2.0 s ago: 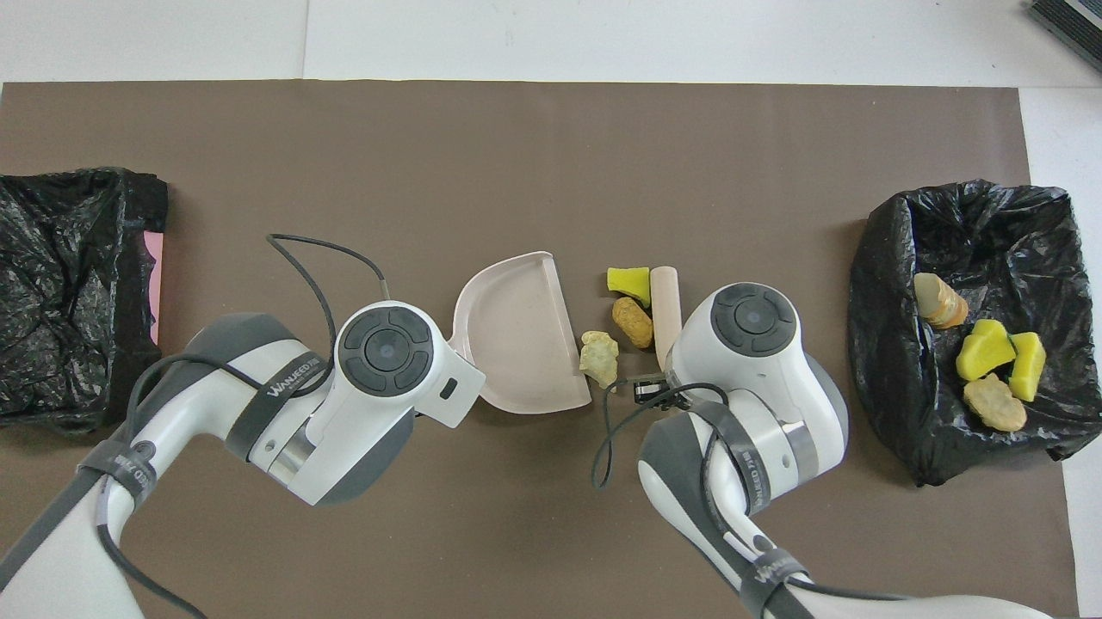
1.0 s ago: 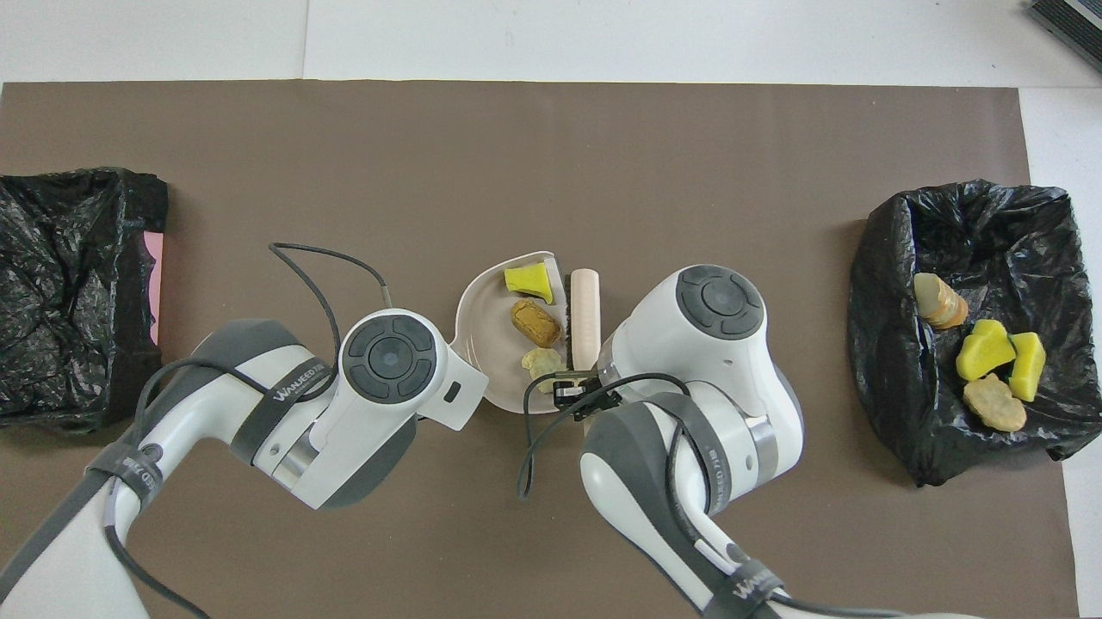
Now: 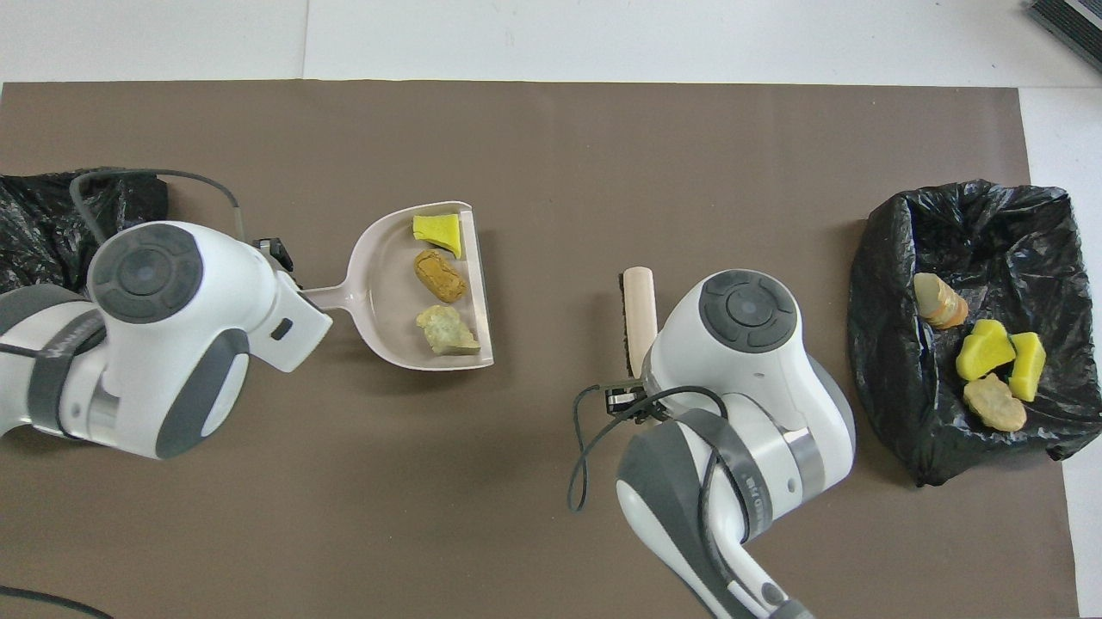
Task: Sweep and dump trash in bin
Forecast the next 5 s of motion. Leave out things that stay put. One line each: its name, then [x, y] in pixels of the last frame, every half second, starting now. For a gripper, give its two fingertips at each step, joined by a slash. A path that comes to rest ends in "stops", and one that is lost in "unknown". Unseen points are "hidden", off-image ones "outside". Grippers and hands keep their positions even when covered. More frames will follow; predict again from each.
beige dustpan: [405, 289] [233, 290] [84, 281] [9, 287] hidden hidden hidden hidden [108, 246] [269, 221] [405, 220]
beige hand brush: [647, 377] [547, 452] [514, 481] stops
yellow sponge piece: [439, 230] [279, 230] [119, 220] [7, 230] hidden hidden hidden hidden hidden hidden hidden
brown nugget: [439, 275] [277, 278] [127, 270] [12, 282] hidden [23, 348] [24, 349] [24, 349] [24, 349] [24, 349] hidden
pale yellow-green scrap: [446, 330] [281, 340] [141, 332] [22, 344] [8, 358] [2, 373] [3, 375] [3, 375] [3, 375] [3, 375] hidden
robot's left gripper: [296, 315]/[293, 291] [104, 311]/[103, 285] outside outside outside outside outside outside outside [209, 313]/[183, 301] [411, 315]/[386, 312]
robot's right gripper: [660, 411]/[642, 412] [562, 490]/[544, 490] [530, 513]/[507, 515] [564, 475]/[495, 476] [676, 399]/[600, 407] [813, 313]/[733, 329] [949, 277]/[867, 291] [1034, 287]/[944, 289] [1044, 292]/[953, 290] stops

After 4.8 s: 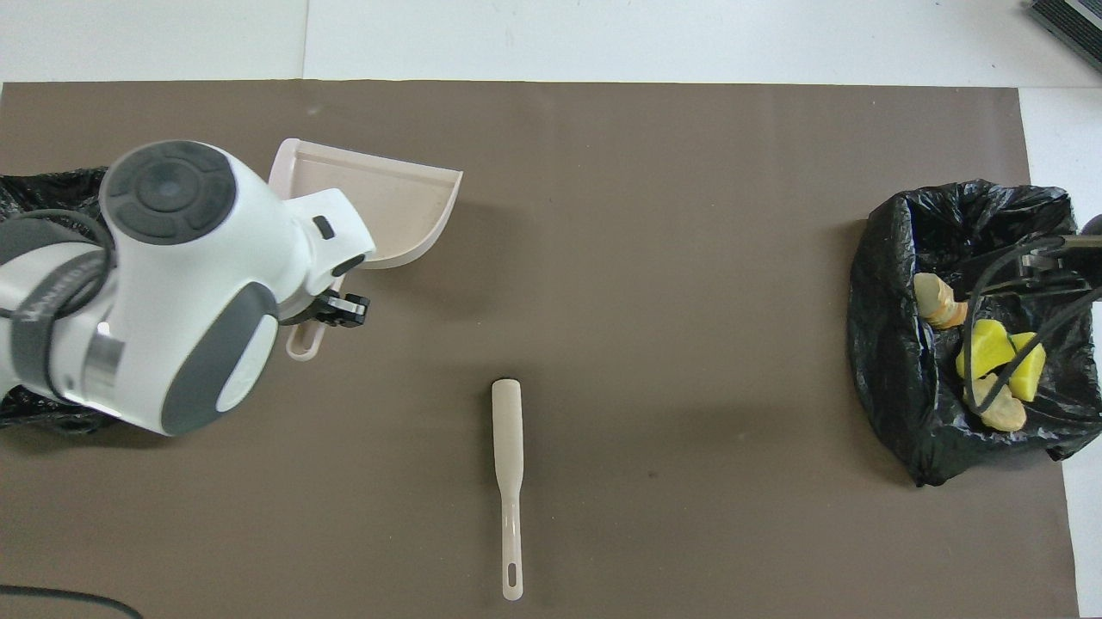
beige dustpan: [358, 220] [459, 220] [498, 222] [509, 224] stops
robot's left gripper: [329, 315]/[302, 309] [468, 302]/[444, 301] [506, 291]/[483, 289] [509, 294]/[486, 292] [527, 285]/[463, 280] [437, 263]/[362, 255] [240, 272]/[147, 256] [79, 288]/outside [64, 294]/outside [66, 321]/outside [59, 326]/outside

